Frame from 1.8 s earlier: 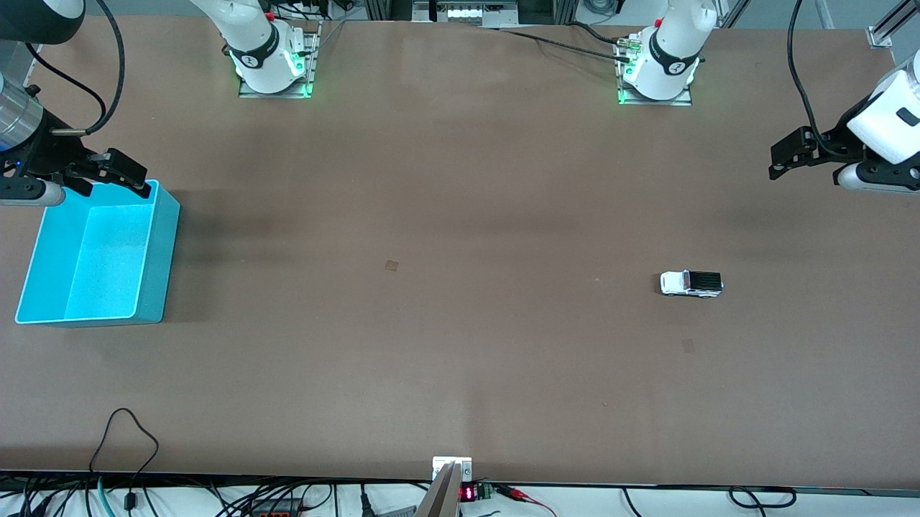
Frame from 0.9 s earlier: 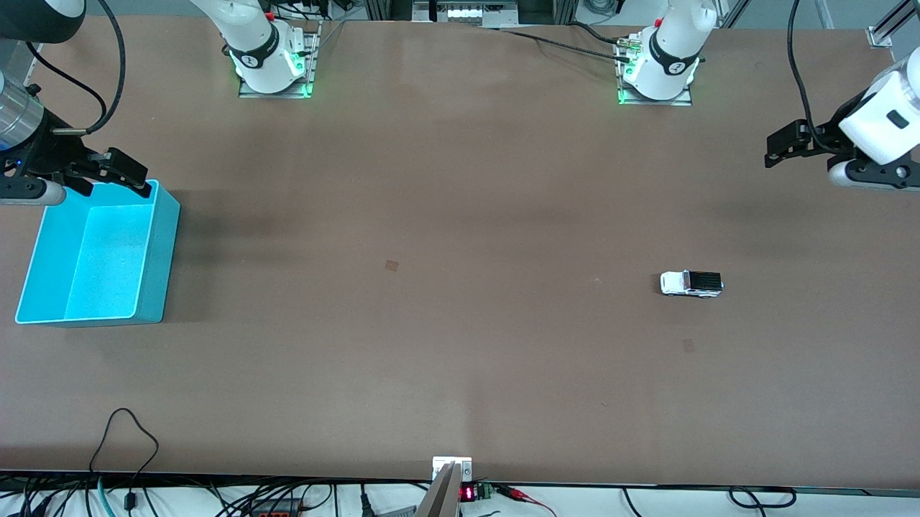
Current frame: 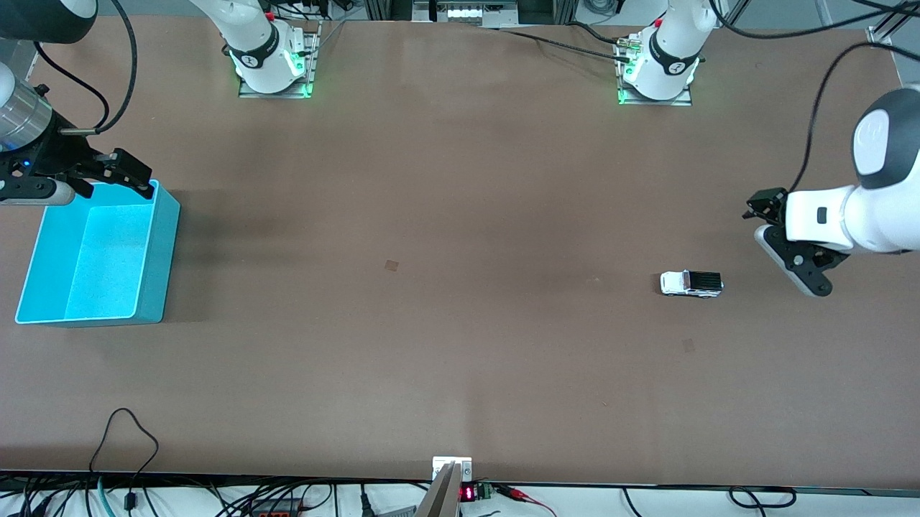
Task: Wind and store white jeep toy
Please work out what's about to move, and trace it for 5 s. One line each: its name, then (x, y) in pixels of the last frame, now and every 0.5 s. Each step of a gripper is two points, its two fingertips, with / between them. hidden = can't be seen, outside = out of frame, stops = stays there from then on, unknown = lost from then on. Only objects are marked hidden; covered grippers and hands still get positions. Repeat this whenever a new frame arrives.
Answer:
white jeep toy: (691, 283) (691, 283) (691, 283) (691, 283) (692, 283) (695, 284) (706, 284) (745, 285) (781, 286) (786, 284) (775, 281)
robot's left gripper: (748, 215)/(781, 251) (736, 246)/(751, 289) (707, 255)/(715, 293) (695, 260)/(700, 295) (697, 272)/(699, 292) (700, 274)/(702, 292) (709, 274)/(711, 292) (754, 275)/(757, 293) (792, 276)/(796, 294) (792, 273)/(796, 294) (785, 264)/(789, 300)

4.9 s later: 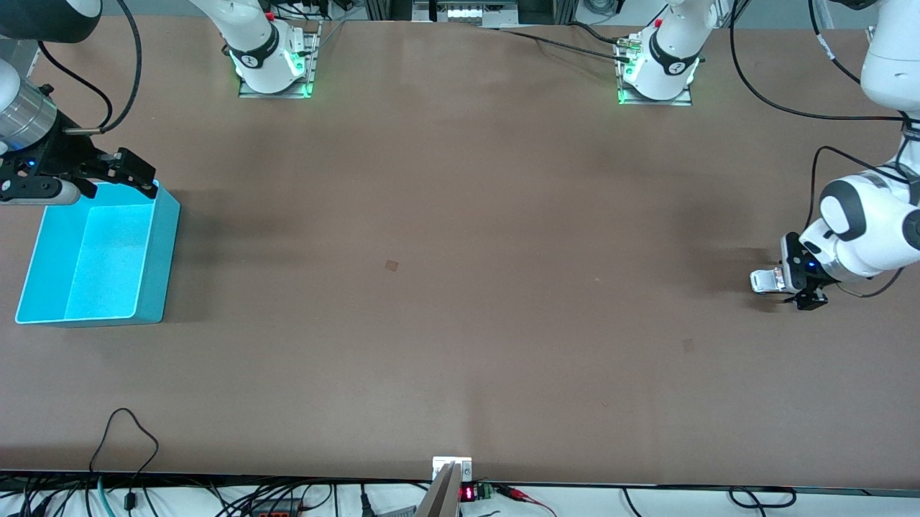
white jeep toy: (782, 281) (732, 281) (669, 280) (565, 280) (450, 280) (342, 279) (243, 277) (196, 276) stops
robot's left gripper: (783, 264)/(789, 300) (796, 253)/(801, 293) (764, 238)/(778, 280) (715, 222)/(748, 255) (712, 200)/(763, 213) (735, 193)/(791, 193) (766, 159)/(824, 165) (769, 157)/(826, 166) (765, 157)/(824, 166) stops
robot's right gripper: (97, 193)/(152, 194) (97, 193)/(152, 194) (97, 193)/(152, 194) (97, 193)/(152, 194) (97, 193)/(152, 194) (96, 193)/(152, 194) (96, 193)/(151, 194) (96, 194)/(151, 194) (114, 199)/(167, 194) (133, 234)/(173, 202) (163, 284)/(179, 244)

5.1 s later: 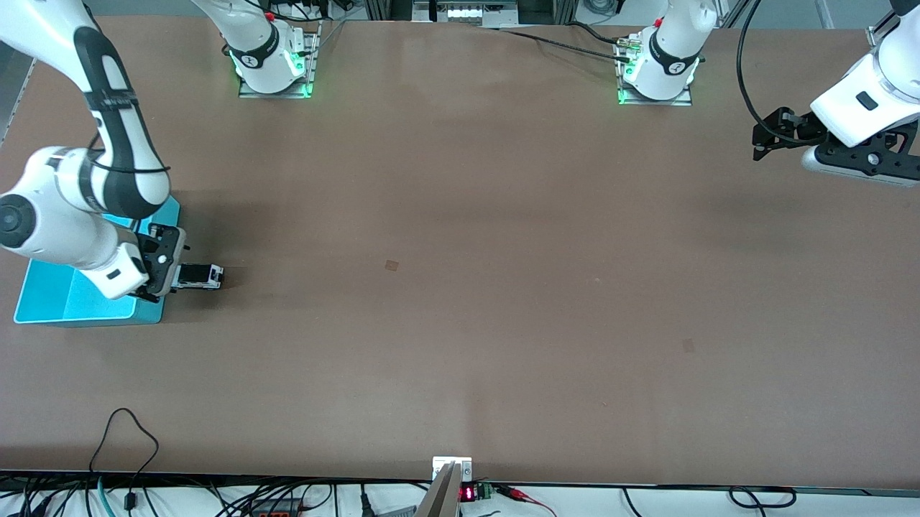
white jeep toy: (194, 276) (194, 276) (194, 276) (189, 283) (162, 287) (111, 279) (89, 265) (102, 259) (115, 254) stops
robot's right gripper: (172, 289)/(184, 249) (188, 290)/(196, 253) (191, 288)/(198, 255) (201, 288)/(204, 268) (156, 300)/(169, 280) (90, 281)/(114, 269) (72, 254)/(96, 252) (101, 250)/(122, 249) (105, 250)/(126, 250) (75, 256)/(116, 253) (56, 254)/(104, 243)

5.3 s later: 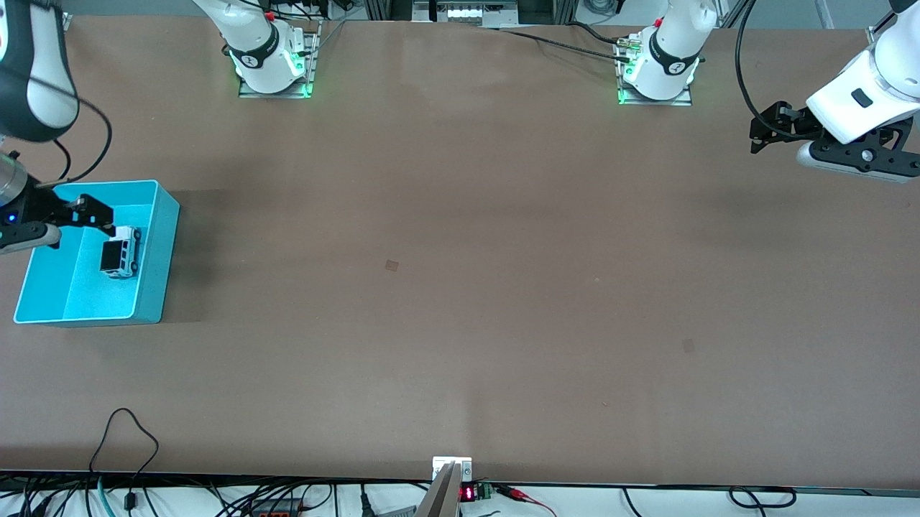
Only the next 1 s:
robot's right gripper: (62, 244)/(113, 233) (89, 206)/(142, 202) (100, 176)/(154, 174)

